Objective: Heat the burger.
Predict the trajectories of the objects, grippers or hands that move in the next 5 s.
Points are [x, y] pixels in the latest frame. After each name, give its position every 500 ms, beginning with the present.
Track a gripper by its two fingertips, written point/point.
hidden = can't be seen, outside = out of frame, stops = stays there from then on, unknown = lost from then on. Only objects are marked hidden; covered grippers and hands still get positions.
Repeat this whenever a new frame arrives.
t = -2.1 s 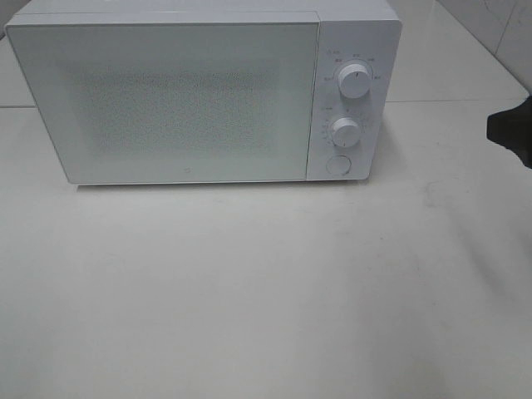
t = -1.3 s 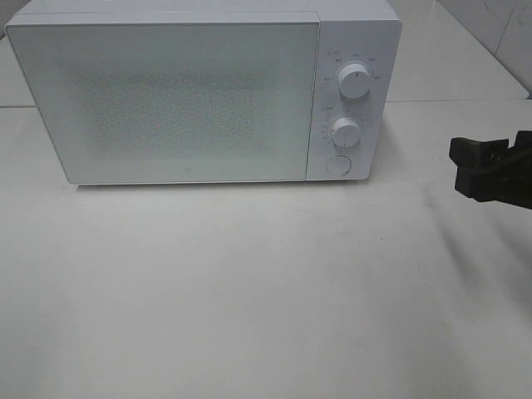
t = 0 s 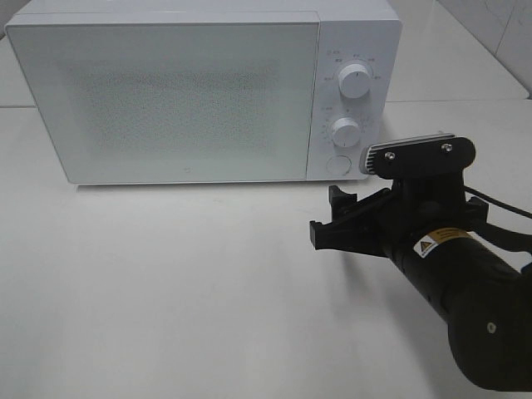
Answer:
white microwave door: [175, 101] [175, 101] [175, 101] [175, 101] [175, 101] [175, 101] [175, 101] [175, 101] [175, 101] [174, 107] [161, 129]
right gripper: [334, 190]/[431, 180] [334, 180]/[415, 192] [346, 173]/[380, 206] [355, 181]/[357, 195] [361, 175]/[362, 181] [348, 178]/[349, 184] [342, 167]/[343, 172] [339, 164]/[339, 169] [337, 163]/[337, 168] stops

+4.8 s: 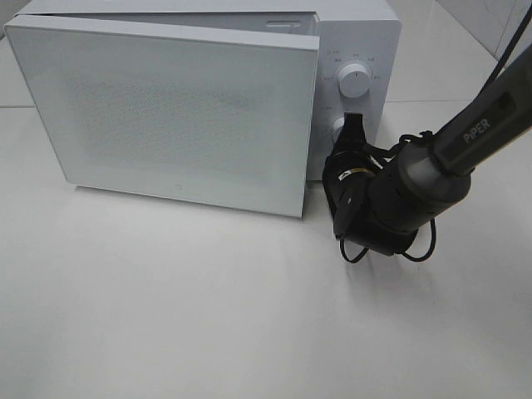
white microwave door: [173, 115] [144, 151] [121, 180] stops
right gripper: [336, 161]/[336, 166] [336, 161]/[336, 166] [336, 161]/[336, 166] [334, 163]/[334, 168] [327, 179]/[328, 185] [327, 204]/[331, 208] [327, 229]/[334, 231] [352, 228]/[366, 223] [339, 249]/[349, 223] [346, 207]/[356, 181] [319, 184]/[327, 158]

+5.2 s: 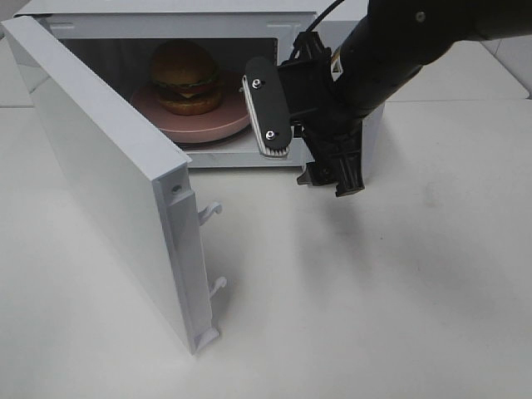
pink plate: [196, 106] [196, 106] [196, 106] [196, 106] [196, 106] [197, 106] [199, 105] [197, 108] [190, 116] [190, 122] [200, 130]
burger: [186, 78] [186, 78] [186, 78] [186, 78] [186, 78] [187, 78] [189, 77] [186, 82] [177, 92] [176, 95] [185, 103]
right gripper: [299, 180]/[306, 154] [277, 168]/[284, 142] [255, 156]/[262, 131] [237, 153]/[243, 127] [221, 152]/[226, 125] [214, 151]/[218, 128] [212, 140]/[214, 131] [213, 142]/[215, 134] [217, 150]/[219, 141] [226, 152]/[229, 144] [242, 161]/[244, 152]

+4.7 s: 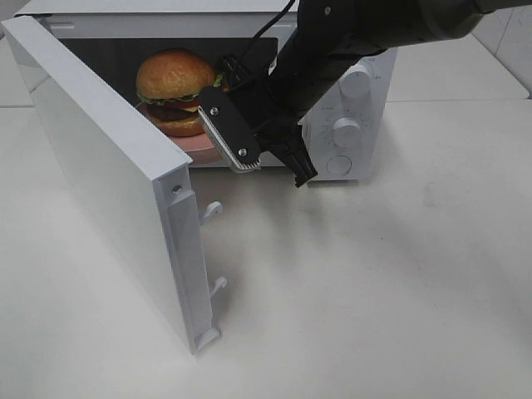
pink plate: [193, 123] [205, 137] [242, 154] [269, 172] [302, 175] [336, 181] [382, 191] [439, 187] [516, 180] [530, 193] hidden
burger: [179, 94] [190, 110] [227, 120] [254, 134] [285, 128] [316, 126] [358, 133] [419, 136] [507, 132] hidden hidden
right gripper: [232, 153]/[234, 145] [251, 168]/[253, 159] [286, 187]/[286, 176] [314, 213]/[313, 201] [347, 235]/[341, 218] [380, 256]/[371, 235] [423, 270]/[414, 248] [467, 265]/[459, 243] [530, 246]/[527, 228] [530, 253]/[530, 234] [530, 282]/[530, 264]

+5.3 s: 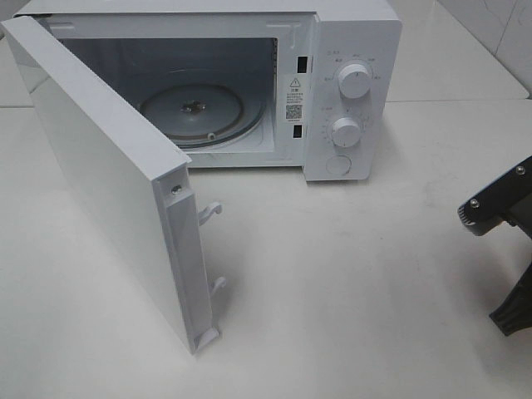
right gripper: [530, 303]/[530, 287] [530, 306]/[530, 289] [520, 308]/[530, 285] [506, 311]/[528, 280] [480, 299]/[510, 266] outside outside outside outside outside outside

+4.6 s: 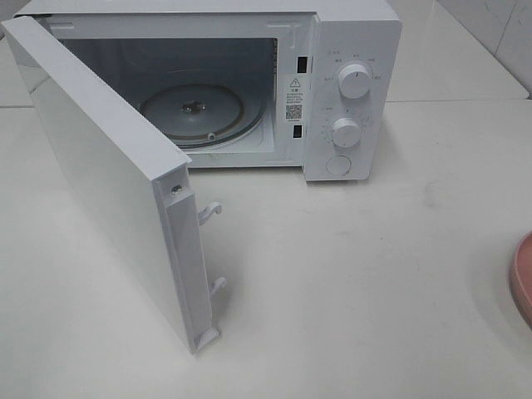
white microwave door: [121, 180] [121, 180] [121, 180] [121, 180] [121, 180] [121, 180] [121, 180] [121, 180] [121, 180] [125, 177] [140, 165]
left gripper: outside outside outside outside outside outside outside outside outside [33, 179]/[20, 140] [91, 175]/[81, 136]

